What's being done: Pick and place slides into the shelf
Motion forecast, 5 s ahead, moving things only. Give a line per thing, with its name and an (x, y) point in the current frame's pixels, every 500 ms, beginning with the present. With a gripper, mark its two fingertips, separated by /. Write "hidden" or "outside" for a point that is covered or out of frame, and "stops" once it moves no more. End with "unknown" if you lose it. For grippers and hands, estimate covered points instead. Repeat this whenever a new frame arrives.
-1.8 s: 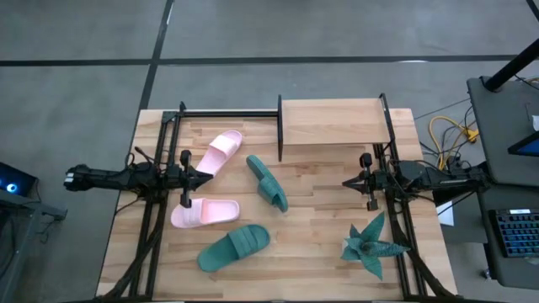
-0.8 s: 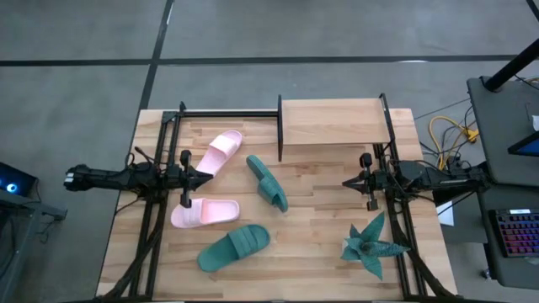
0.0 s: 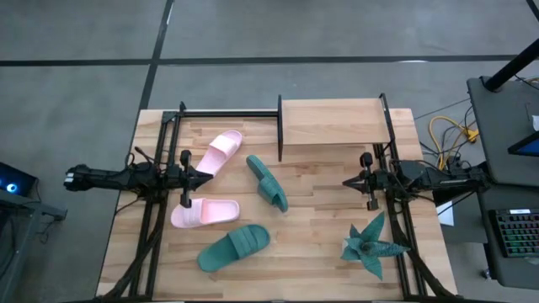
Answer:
robot's left gripper: (214, 178)/(214, 178) (214, 177)/(214, 177) (207, 169)/(207, 169) (208, 165)/(208, 167) (206, 159)/(207, 170) stops
robot's right gripper: (343, 183)/(343, 183) (347, 177)/(347, 177) (345, 172)/(345, 172) (329, 174)/(329, 163) (297, 175)/(297, 163) (277, 184)/(279, 172) (280, 192)/(285, 182) (281, 200)/(285, 192) (281, 202)/(286, 194) (283, 202)/(288, 194) (286, 200)/(286, 198)

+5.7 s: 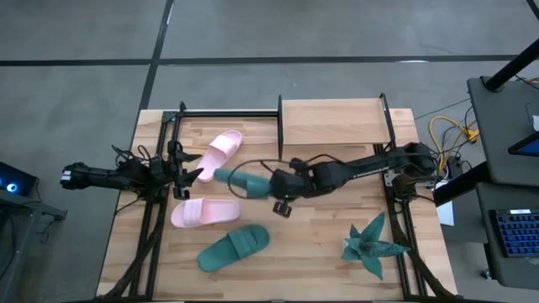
green slide sandal: (247, 183) (250, 152) (253, 153) (254, 154) (255, 154) (256, 152) (257, 150) (258, 153) (260, 157) (262, 157) (265, 157)
robot's left gripper: (206, 158)/(207, 170) (208, 160)/(211, 172) (209, 161)/(215, 168) (217, 148)/(222, 150) (230, 147)/(233, 146) (239, 138)/(240, 139) (232, 131)/(233, 132) (241, 144)/(241, 145) (246, 149)/(246, 150) (246, 148)/(246, 149) (251, 153)/(251, 154)
robot's right gripper: (277, 188)/(278, 186) (284, 163)/(285, 161) (287, 165)/(288, 163) (287, 166)/(288, 165) (287, 167)/(287, 166) (286, 170)/(287, 168) (286, 172)/(290, 162) (286, 172)/(286, 162) (277, 177)/(275, 168) (276, 172)/(273, 166) (277, 172)/(274, 166)

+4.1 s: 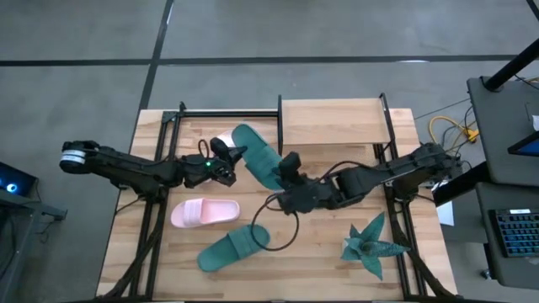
green slide sandal: (260, 157) (263, 157) (266, 157) (269, 157) (287, 134) (305, 110) (301, 104) (296, 109) (296, 115) stops
robot's left gripper: (245, 147)/(245, 148) (247, 149)/(247, 150) (251, 153)/(251, 154) (250, 148)/(252, 159) (248, 146)/(252, 160) (247, 146)/(252, 160) (246, 146)/(251, 161) (242, 145)/(248, 160) stops
robot's right gripper: (276, 179)/(273, 171) (276, 173)/(273, 166) (276, 171)/(274, 166) (281, 159)/(281, 159) (299, 134)/(299, 134) (311, 114)/(311, 114) (309, 111)/(309, 111) (302, 115)/(302, 115) (303, 120)/(303, 120) (301, 124)/(301, 124) (300, 125)/(300, 125)

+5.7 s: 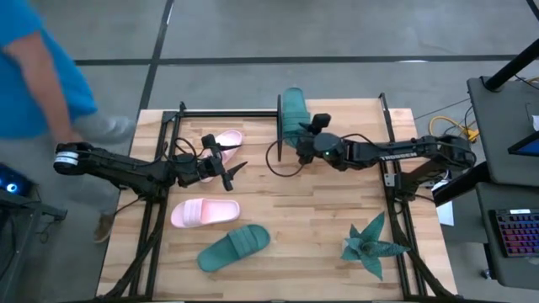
robot's left gripper: (240, 145)/(246, 160) (241, 145)/(246, 160) (247, 161)/(249, 177) (247, 180)/(246, 196) (236, 213)/(233, 230) (235, 226)/(233, 242) (234, 237)/(231, 253) (233, 229)/(232, 244) (233, 227)/(232, 241) (233, 224)/(233, 238) (234, 223)/(234, 236)
robot's right gripper: (296, 132)/(299, 124) (293, 144)/(296, 135) (291, 182)/(291, 171) (283, 177)/(285, 167) (287, 173)/(288, 164) stops

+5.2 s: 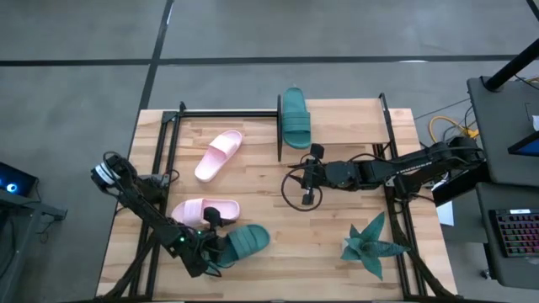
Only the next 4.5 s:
robot's left gripper: (235, 222)/(236, 235) (237, 219)/(238, 232) (239, 218)/(240, 231) (239, 222)/(239, 232) (239, 225)/(239, 229) (239, 226)/(239, 228) (240, 226)/(240, 228) (239, 225)/(239, 228) (241, 232)/(241, 234) (244, 227)/(244, 230)
robot's right gripper: (287, 174)/(288, 168) (287, 173)/(288, 168) (287, 173)/(288, 168) (287, 173)/(288, 169) (287, 173)/(288, 169) (287, 173)/(288, 169) (287, 173)/(288, 169) (287, 173)/(288, 169) (286, 177)/(287, 174) (286, 209)/(285, 206)

